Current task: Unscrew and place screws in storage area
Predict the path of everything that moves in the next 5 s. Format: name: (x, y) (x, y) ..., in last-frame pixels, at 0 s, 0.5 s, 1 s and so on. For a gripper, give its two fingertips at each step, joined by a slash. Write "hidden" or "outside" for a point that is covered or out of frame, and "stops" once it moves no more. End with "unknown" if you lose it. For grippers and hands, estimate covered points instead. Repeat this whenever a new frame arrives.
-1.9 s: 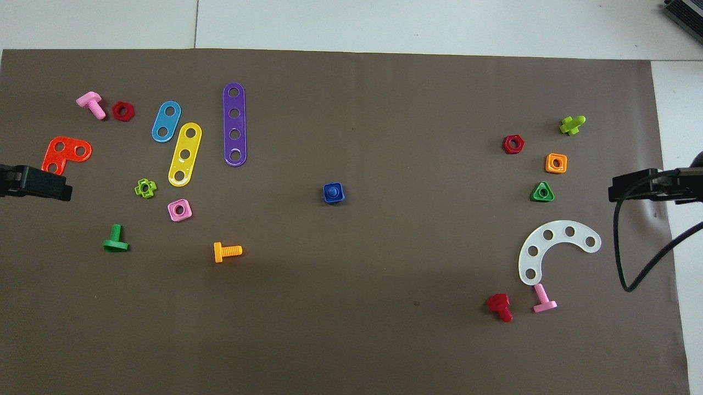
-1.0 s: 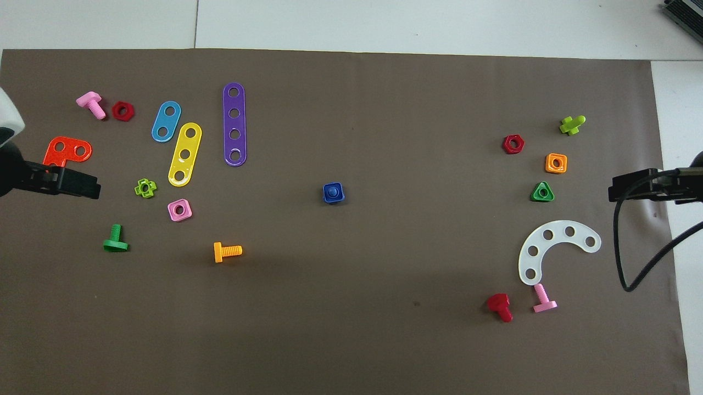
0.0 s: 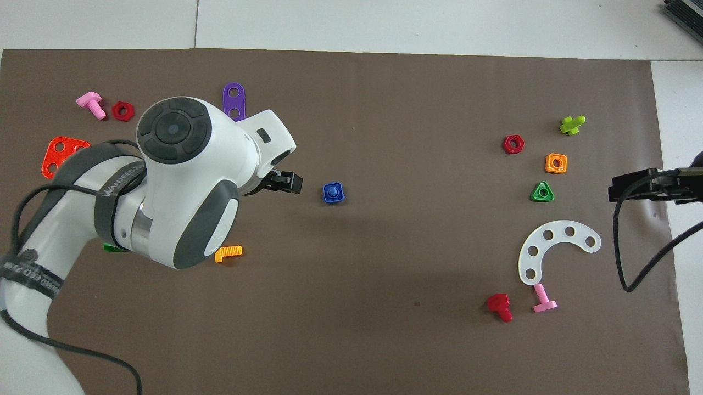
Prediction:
robot's left gripper: (285, 183)/(239, 175) (336, 191)/(295, 186) (348, 189)/(309, 185) (347, 189)/(310, 186) (347, 190)/(311, 187) (342, 190)/(317, 188) (343, 190)/(317, 188) (343, 183)/(317, 182) (345, 185)/(319, 185) (341, 182)/(322, 182) (339, 177)/(319, 177)

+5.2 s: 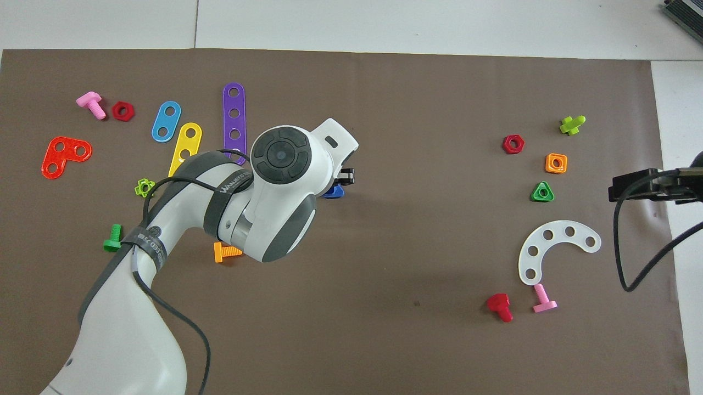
blue square nut: hidden (263, 185) (218, 183) stops
robot's left gripper: (334, 177)/(313, 178) (270, 175)/(250, 176) (224, 173)/(204, 174) (226, 179)/(198, 179) (189, 178)/(145, 177) (82, 171)/(22, 166) (32, 168)/outside (40, 176)/outside stops
robot's right gripper: (681, 194)/(618, 192) (681, 194)/(618, 192) (680, 192)/(617, 192) (543, 169)/(488, 168) (384, 179)/(341, 176) (346, 173)/(309, 173) (348, 178)/(321, 180) (346, 180)/(325, 182) (343, 181)/(328, 182) stops

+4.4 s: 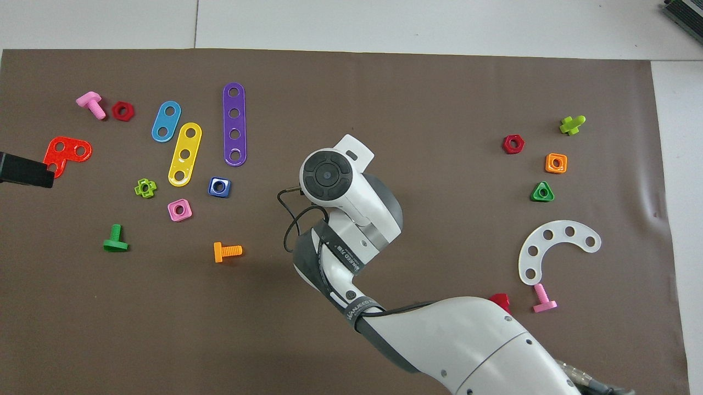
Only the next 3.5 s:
blue triangle-head screw: hidden hidden hidden (464, 153) (514, 174) (515, 183) stops
robot's right gripper: (343, 184)/(328, 186) (340, 185)/(332, 186) (354, 167)/(346, 168) (491, 146)/(482, 147) (523, 177)/(515, 178) (527, 179)/(509, 181) (584, 145)/(537, 148) (680, 177)/(619, 171)

